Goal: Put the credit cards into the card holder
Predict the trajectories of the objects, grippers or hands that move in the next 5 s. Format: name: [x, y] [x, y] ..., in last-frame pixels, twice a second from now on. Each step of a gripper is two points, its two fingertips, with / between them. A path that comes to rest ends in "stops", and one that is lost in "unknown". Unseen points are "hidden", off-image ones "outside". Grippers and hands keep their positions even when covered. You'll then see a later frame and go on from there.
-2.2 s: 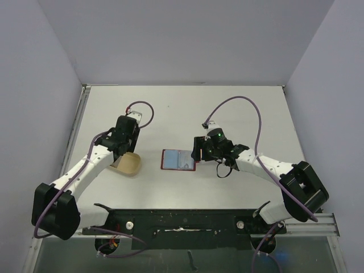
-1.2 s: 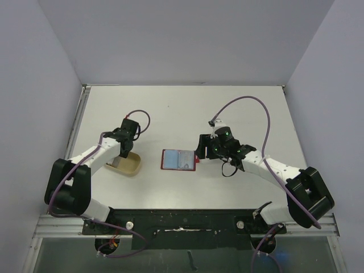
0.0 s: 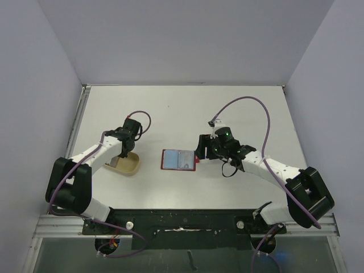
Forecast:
silver credit card: [116, 159] [117, 158] [119, 156] [129, 148] [151, 149] [162, 151] [167, 152] [171, 152] [171, 152] [172, 152] [179, 152]
robot's left gripper: [113, 153]/[115, 154] [115, 152]/[115, 152] [119, 152]/[119, 152] [127, 143]/[127, 143] [151, 145]/[151, 145] [166, 147]/[166, 147] [167, 147]/[167, 147] [167, 149]/[167, 149] [168, 148]/[168, 148] [167, 149]/[167, 149] [161, 154]/[166, 153]
robot's right gripper: [196, 153]/[206, 152] [196, 153]/[206, 152] [195, 153]/[205, 152] [190, 151]/[199, 150] [183, 146]/[188, 146] [178, 144]/[183, 144] [176, 145]/[178, 145] [175, 146]/[176, 145] [175, 146]/[177, 146] [175, 146]/[175, 146] [182, 146]/[182, 146]

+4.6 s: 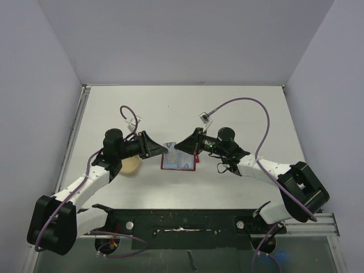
silver credit card: [172, 152] [182, 152] [183, 154] [183, 157] [183, 158] [182, 159] [181, 159] [181, 159] stops
robot's left gripper: [166, 150]/[167, 150] [160, 155]/[165, 153] [163, 163]/[166, 163] [165, 166]/[165, 166] [166, 167]/[166, 167] [166, 167]/[166, 167] [166, 167]/[167, 167] [163, 166]/[167, 165] [165, 166]/[166, 165] stops
robot's right gripper: [175, 146]/[175, 146] [185, 145]/[185, 145] [186, 148]/[186, 148] [185, 150]/[185, 150] [185, 151]/[185, 151] [185, 153]/[185, 153] [183, 152]/[183, 152] [183, 152]/[183, 152] [183, 153]/[183, 153] stops

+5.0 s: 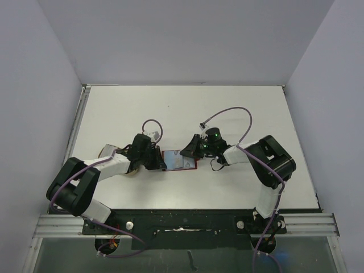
robot's right gripper: [180, 153]/[180, 153] [179, 153]/[179, 153] [176, 151]/[180, 153] [175, 151]/[182, 152] [175, 151]/[182, 152] [172, 152]/[180, 154] [171, 152]/[179, 154] [169, 152]/[177, 154] [172, 153]/[179, 155] [169, 156]/[177, 158] [169, 156]/[178, 158]

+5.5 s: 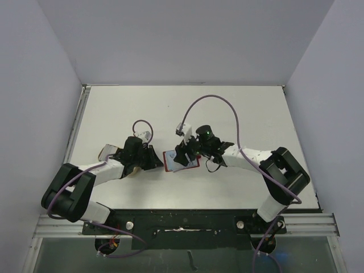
robot's left gripper: [163, 165]/[163, 164] [163, 164]/[164, 164] [163, 164]/[164, 164] [164, 166]/[164, 165] [164, 165]/[165, 165] [164, 165]/[165, 165] [165, 161]/[166, 160] [166, 162]/[167, 161] [170, 162]/[171, 162] stops
robot's right gripper: [174, 160]/[180, 151] [177, 170]/[178, 157] [176, 169]/[177, 156] [175, 166]/[176, 155] [174, 164]/[175, 156] [173, 165]/[175, 155] [176, 153]/[183, 147] [177, 153]/[185, 151] [178, 157]/[186, 156] [176, 159]/[184, 158] [174, 159]/[182, 159]

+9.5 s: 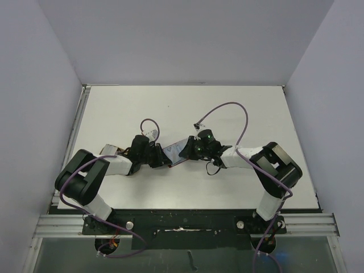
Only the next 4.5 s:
robot's left gripper: [172, 163]/[172, 163] [172, 163]/[172, 163] [172, 163]/[172, 163] [169, 162]/[172, 161] [165, 158]/[168, 157] [162, 154]/[165, 153] [164, 156]/[164, 156] stops

